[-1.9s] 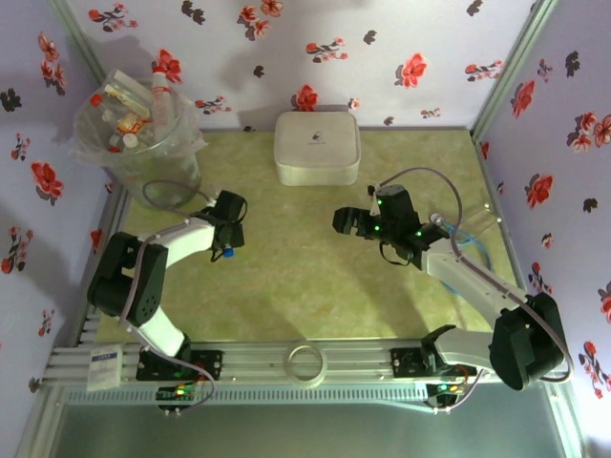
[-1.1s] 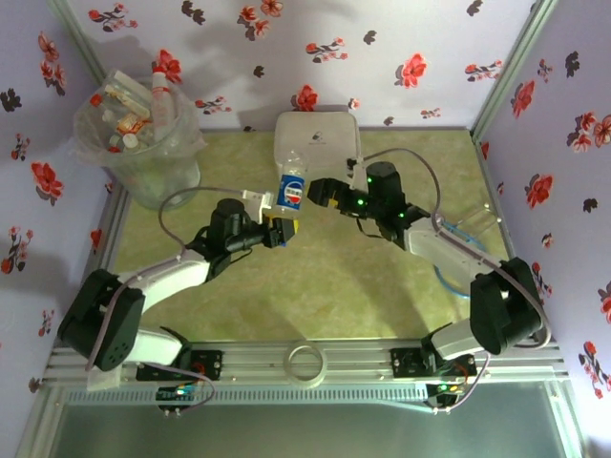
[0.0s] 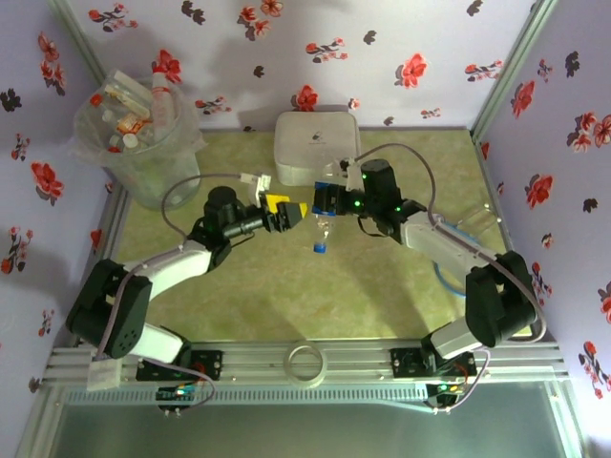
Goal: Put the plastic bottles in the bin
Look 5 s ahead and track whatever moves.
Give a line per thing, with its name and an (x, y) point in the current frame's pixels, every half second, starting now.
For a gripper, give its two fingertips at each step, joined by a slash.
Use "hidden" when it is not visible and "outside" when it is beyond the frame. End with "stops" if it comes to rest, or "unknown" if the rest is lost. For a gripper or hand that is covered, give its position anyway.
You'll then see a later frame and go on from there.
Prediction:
clear Pepsi bottle with blue label: (327, 202) (320, 221) (312, 217) (296, 174) (237, 130) (152, 104) (128, 101) (135, 117) (142, 132) (144, 135) (146, 153)
clear square bottle with pale label: (130, 96) (130, 96) (130, 96) (130, 96) hidden hidden hidden (123, 97) hidden hidden (117, 86)
small bottle with orange label: (135, 126) (135, 126) (135, 126) (135, 126) hidden hidden hidden hidden (127, 136) (126, 137) hidden
robot's left gripper: (290, 200)/(306, 206) (299, 187)/(312, 192) (307, 192)/(316, 195) (294, 168)/(305, 170) (183, 62)/(204, 60) (100, 73)/(122, 64) (104, 88)/(125, 82) (123, 118)/(142, 114) (114, 116)/(153, 108) (114, 58)/(131, 54) (150, 138)/(152, 137)
robot's right gripper: (313, 196)/(325, 197) (308, 220)/(319, 214) (298, 220)/(309, 213) (318, 201)/(346, 190) (363, 219)/(394, 222) (358, 220)/(388, 224) (355, 222)/(385, 226) stops

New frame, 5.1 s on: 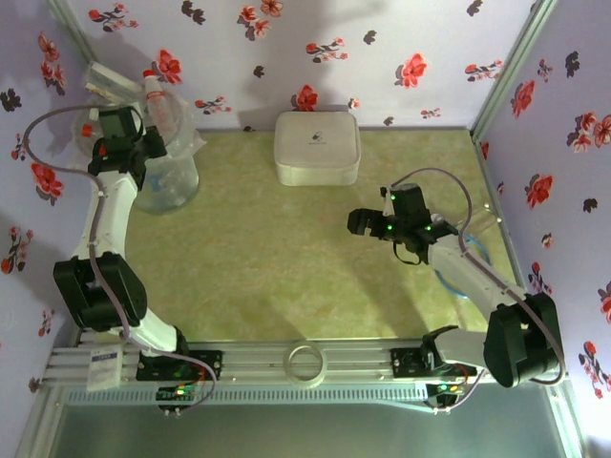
clear Pepsi bottle with blue label: (146, 157) (148, 160) (149, 166) (143, 174) stops
tall clear bottle with red cap: (160, 110) (160, 111) (158, 120) (152, 132) (152, 132) (153, 131) (158, 127) (160, 126) stops
clear square bottle with pale label: (117, 86) hidden (107, 91) (91, 95) (100, 93) (108, 96) (113, 98) (116, 102) (115, 106) (115, 111) (116, 118)
robot's left gripper: (149, 138)/(151, 137) (108, 67)/(139, 60) (140, 111)/(161, 105) (128, 125)/(150, 117) (121, 104)/(157, 94) (69, 73)/(110, 57) (88, 90)/(121, 71) (105, 107)/(132, 89) (117, 105)/(136, 93) (100, 130)/(124, 111) (103, 137)/(132, 115)

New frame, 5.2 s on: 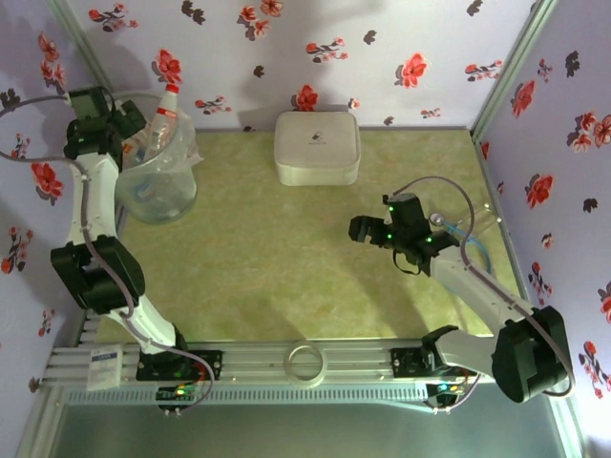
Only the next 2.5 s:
robot's left gripper: (95, 134)/(128, 114) (70, 110)/(117, 93) (162, 207)/(201, 205) (167, 217)/(201, 215) (159, 217)/(192, 211) (159, 215)/(193, 210)
robot's right gripper: (355, 227)/(386, 232) (360, 220)/(391, 223) (395, 212)/(431, 215) (411, 221)/(445, 224) (419, 214)/(452, 222) (420, 210)/(452, 220)

